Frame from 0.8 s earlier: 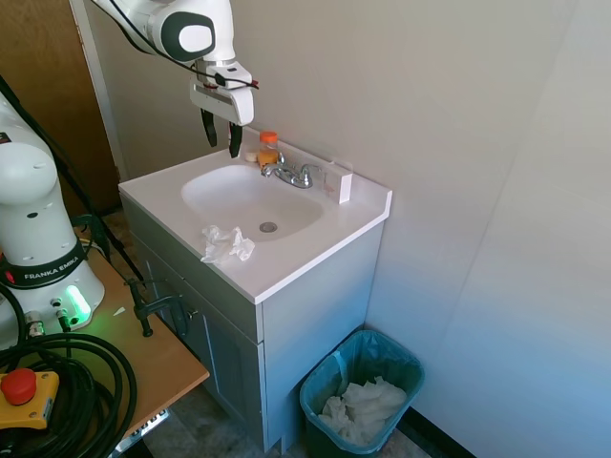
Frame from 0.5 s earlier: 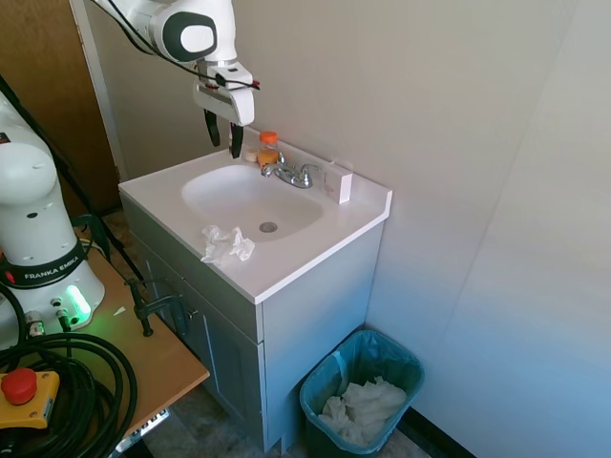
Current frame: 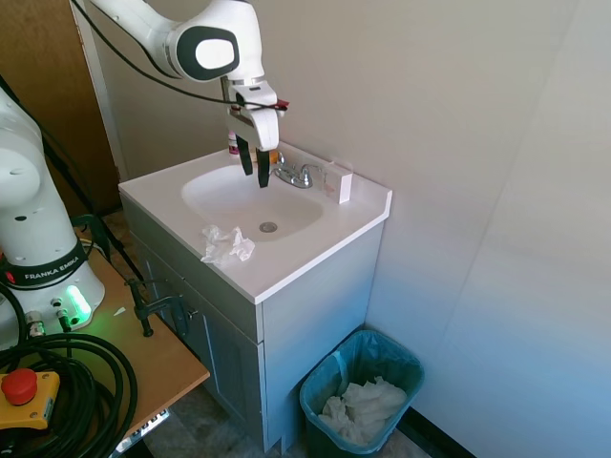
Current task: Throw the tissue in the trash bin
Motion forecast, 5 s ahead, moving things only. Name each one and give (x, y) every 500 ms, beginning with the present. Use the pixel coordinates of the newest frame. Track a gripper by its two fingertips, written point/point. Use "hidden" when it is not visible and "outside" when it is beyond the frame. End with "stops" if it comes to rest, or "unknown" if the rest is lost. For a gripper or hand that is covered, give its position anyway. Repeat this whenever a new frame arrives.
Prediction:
crumpled white tissue: (226, 246) (226, 246) (226, 246) (225, 245) (224, 244) (225, 243) (230, 242) (247, 227) (299, 216) (367, 245) (390, 283)
robot gripper with black fingers: (249, 175)/(264, 187) (231, 210)/(245, 225) (220, 230)/(235, 246) (217, 236)/(232, 251) (219, 237)/(230, 249) (224, 238)/(229, 244) (229, 235)/(232, 237) (245, 214)/(247, 216) (294, 198)/(296, 199) (362, 225)/(364, 227) (387, 264)/(389, 266)

